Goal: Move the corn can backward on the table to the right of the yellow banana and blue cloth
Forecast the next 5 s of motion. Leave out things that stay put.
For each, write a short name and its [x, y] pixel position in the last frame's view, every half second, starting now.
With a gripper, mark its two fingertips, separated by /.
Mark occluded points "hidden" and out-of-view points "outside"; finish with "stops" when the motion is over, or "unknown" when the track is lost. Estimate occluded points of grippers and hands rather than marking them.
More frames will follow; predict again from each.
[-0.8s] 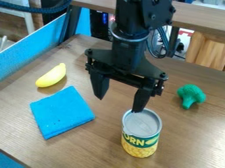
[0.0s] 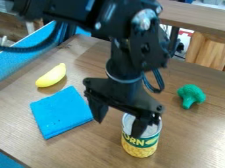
corn can: [141, 133] [141, 133] [141, 133] [141, 132] [140, 128] [139, 124] [138, 120] [138, 122] [137, 122] [131, 113] [119, 98]
black robot gripper: [99, 123]/[134, 137] [100, 142]/[135, 155] [103, 152]/[138, 163] [104, 156]/[138, 165] [97, 148]/[128, 153] [89, 139]/[119, 141] [82, 130]/[109, 129] [99, 145]/[130, 146] [119, 153]/[149, 154] [114, 142]/[143, 141] [100, 124]/[127, 119]

